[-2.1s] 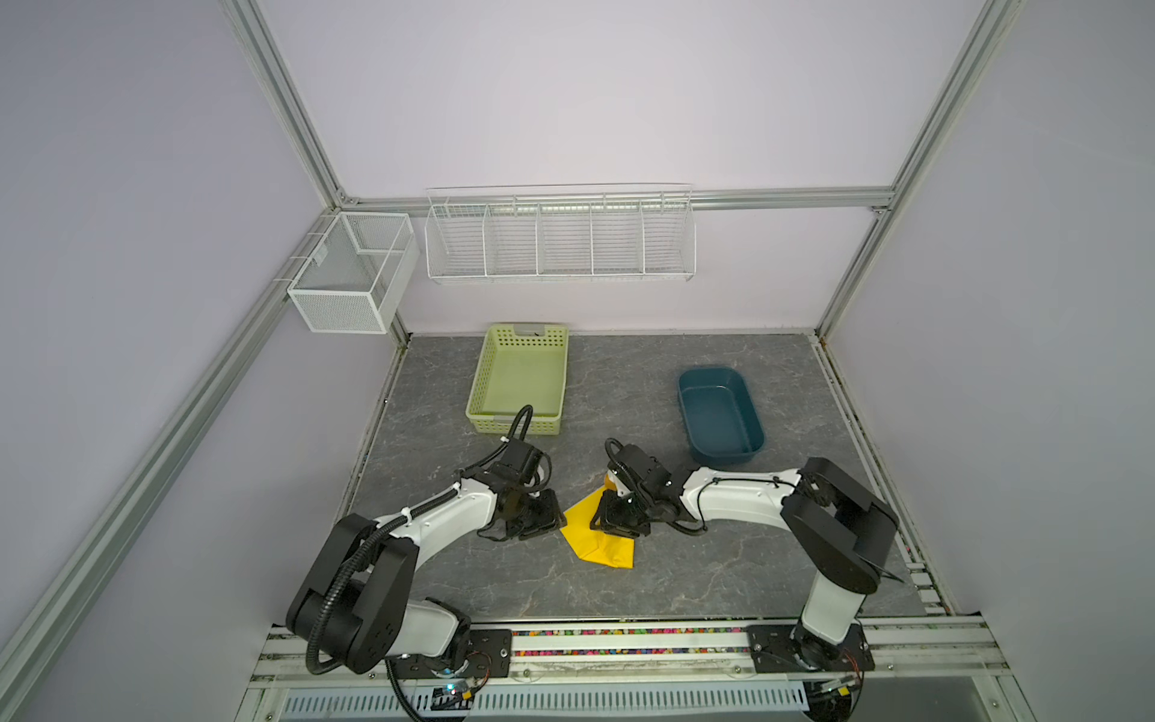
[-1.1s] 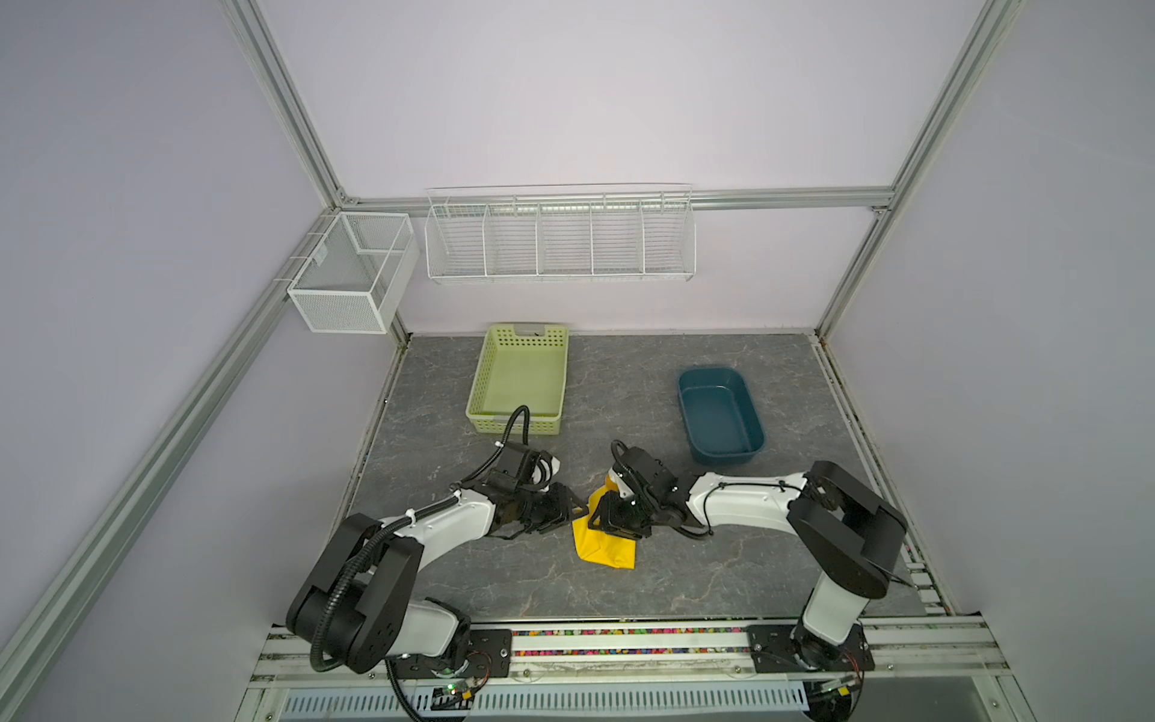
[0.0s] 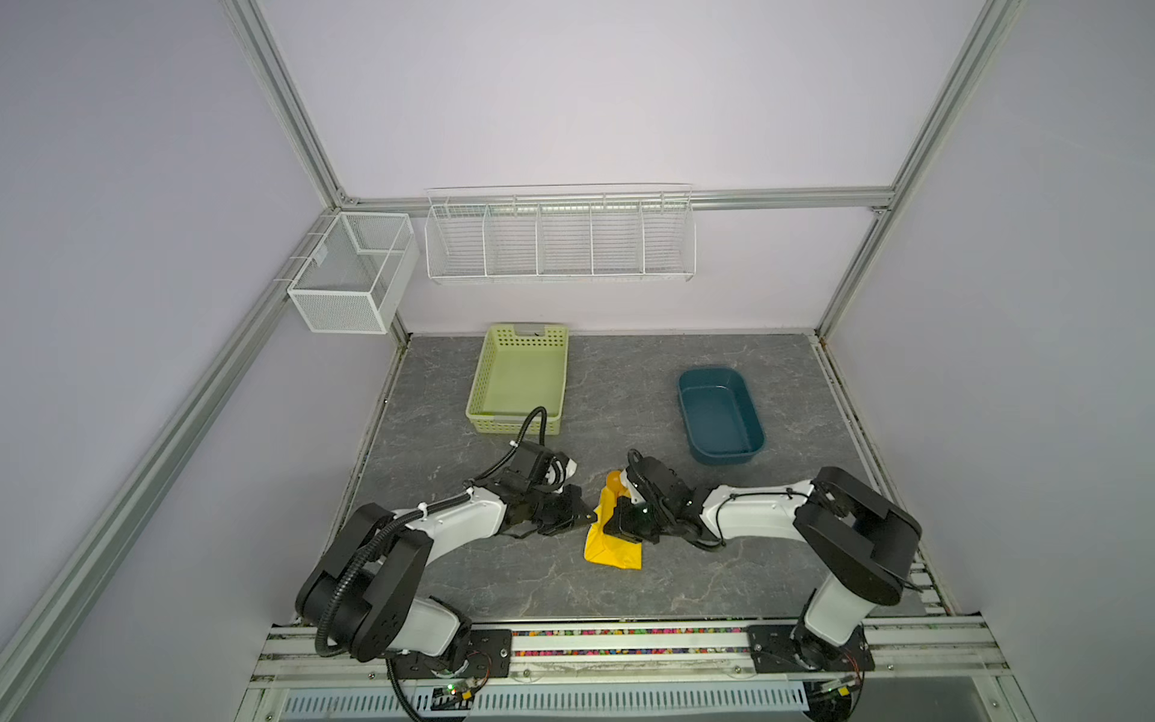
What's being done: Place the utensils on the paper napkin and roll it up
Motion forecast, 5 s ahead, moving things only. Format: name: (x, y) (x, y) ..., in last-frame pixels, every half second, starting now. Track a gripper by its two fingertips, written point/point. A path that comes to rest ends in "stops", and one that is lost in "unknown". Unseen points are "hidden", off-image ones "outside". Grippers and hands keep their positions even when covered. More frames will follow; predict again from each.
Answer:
left gripper: (596, 522)/(597, 516) (603, 529)/(606, 523) (603, 531)/(606, 525) (600, 531)/(604, 525) (608, 519)/(612, 513) (624, 515)/(628, 508) (637, 522)/(643, 513) (644, 522)/(650, 514) (644, 522)/(648, 514) (643, 508)/(649, 501) (626, 495)/(633, 489)
right gripper: (605, 531)/(610, 520) (609, 530)/(614, 519) (616, 534)/(621, 525) (629, 551)/(634, 543) (626, 556)/(631, 549) (625, 557)/(631, 549) (626, 558)/(632, 549) (637, 547)/(643, 538) (632, 547)/(637, 540) (644, 558)/(647, 550) (640, 558)/(644, 551)

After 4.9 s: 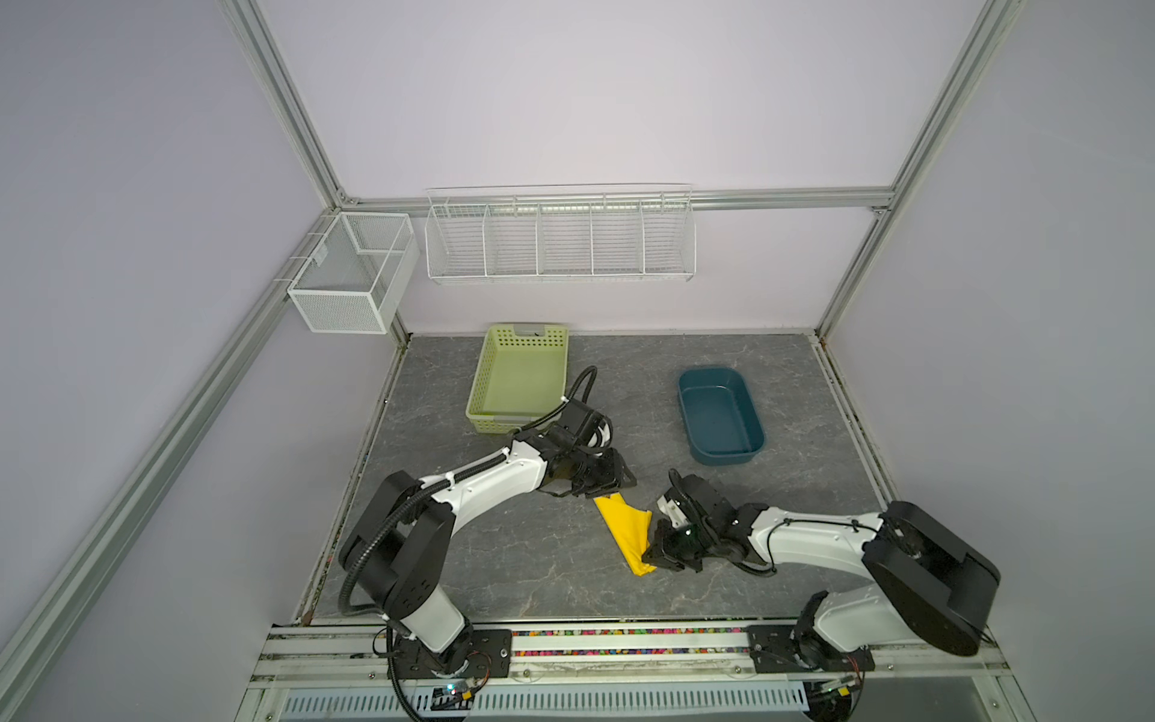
yellow paper napkin: (624, 527) (617, 523) (630, 516) (630, 518) (630, 518) (632, 518) (635, 518) (635, 517) (635, 508) (642, 470) (641, 418)
orange plastic spoon: hidden (612, 513) (626, 505) (626, 505) (626, 505) (628, 505) (630, 505) (629, 505) (630, 497) (638, 460) (633, 402)
left gripper: (630, 487)/(637, 482) (612, 525)/(617, 518) (624, 509)/(628, 502) (620, 509)/(624, 502) (623, 517)/(627, 510) (624, 521)/(629, 514) (624, 520)/(628, 514) (625, 519)/(628, 514) (618, 508)/(623, 499) (590, 460)/(600, 437) (617, 421)/(614, 405)
right gripper: (643, 560)/(646, 552) (630, 554)/(633, 547) (628, 552)/(633, 545) (630, 554)/(635, 547) (630, 554)/(635, 547) (630, 553)/(635, 546) (637, 549)/(641, 540) (636, 545)/(641, 536) (639, 540)/(642, 531) (644, 504)/(647, 495) (644, 461)/(649, 455)

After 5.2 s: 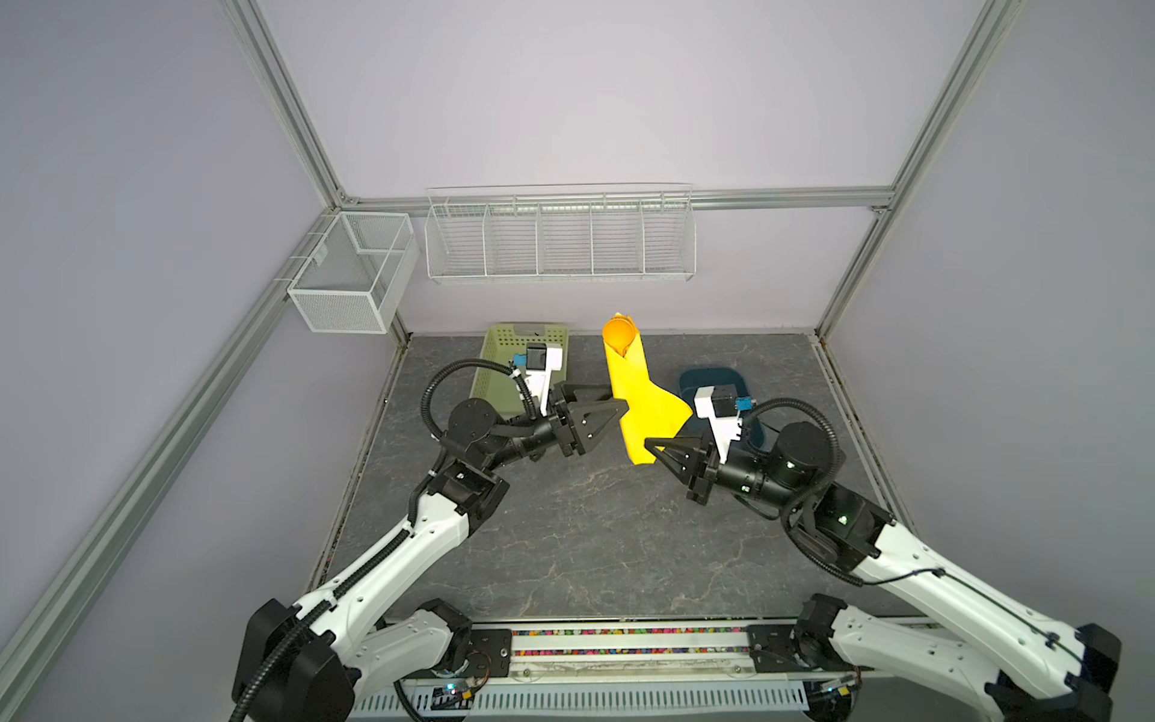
yellow paper napkin: (641, 397) (631, 400) (624, 403) (621, 403) (616, 400) (616, 400) (623, 399) (630, 393) (613, 384) (570, 368) (528, 359)
orange plastic spoon: (632, 379) (619, 385) (613, 389) (615, 392) (613, 391) (614, 391) (620, 392) (626, 388) (610, 377) (568, 360) (528, 351)
left gripper: (628, 406)/(619, 392) (631, 398)/(624, 390) (632, 393)/(627, 389) (634, 398)/(628, 392) (635, 398)/(630, 393) (637, 401)/(632, 395) (643, 413)/(637, 407) (650, 431)/(641, 424) (632, 407)/(626, 401) (585, 384)/(581, 378) (540, 368)/(537, 361)
right gripper: (644, 444)/(650, 439) (656, 448)/(664, 437) (661, 448)/(672, 432) (633, 436)/(643, 419) (625, 442)/(638, 421) (621, 445)/(639, 427) (623, 444)/(643, 432) (630, 444)/(648, 430) (633, 445)/(648, 430) (648, 444)/(659, 429) (664, 441)/(675, 428)

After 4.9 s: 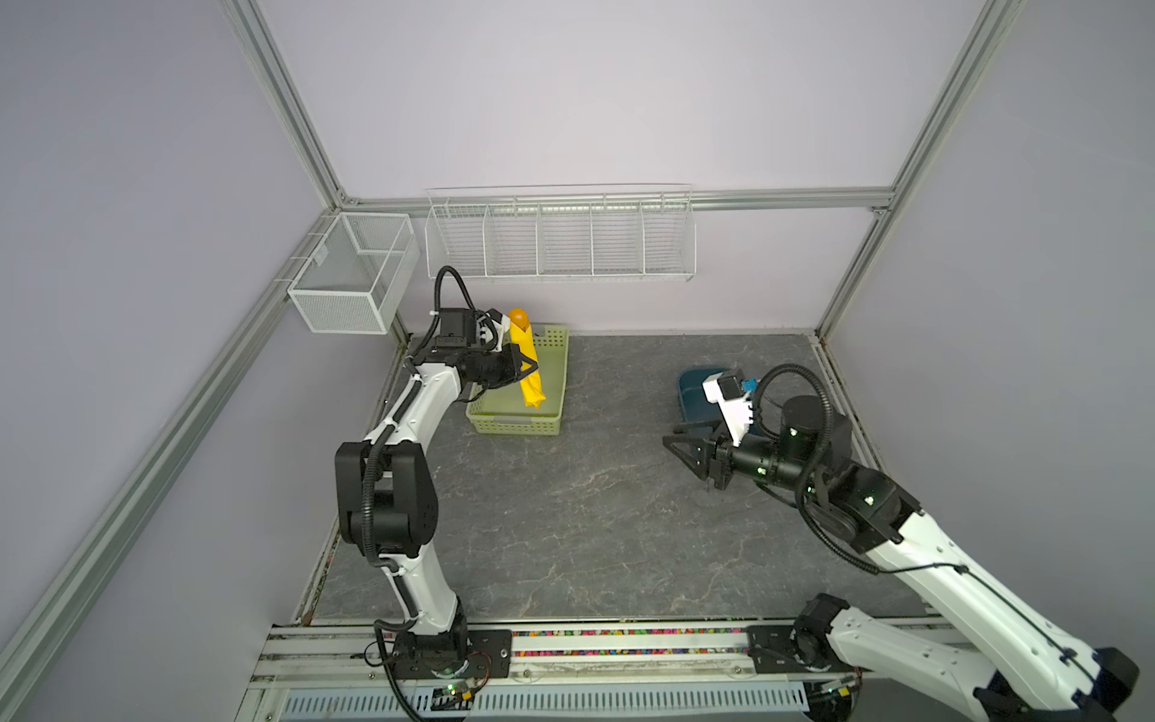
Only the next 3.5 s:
yellow paper napkin: (525, 359) (540, 359) (545, 383) (538, 384) stops
orange plastic spoon: (525, 350) (540, 354) (545, 377) (540, 378) stops
left gripper: (538, 368)/(534, 361) (550, 366)/(547, 361) (552, 393)/(550, 386) (547, 386)/(541, 372) (541, 379)/(532, 357) (500, 438)/(498, 418) (486, 467)/(485, 443) (489, 454)/(486, 426)
right gripper: (662, 440)/(673, 428) (670, 442)/(682, 430) (671, 442)/(682, 430) (671, 442)/(683, 430) (671, 442)/(684, 430) (736, 469)/(742, 449) (762, 473)/(767, 449) (757, 457)/(762, 436)

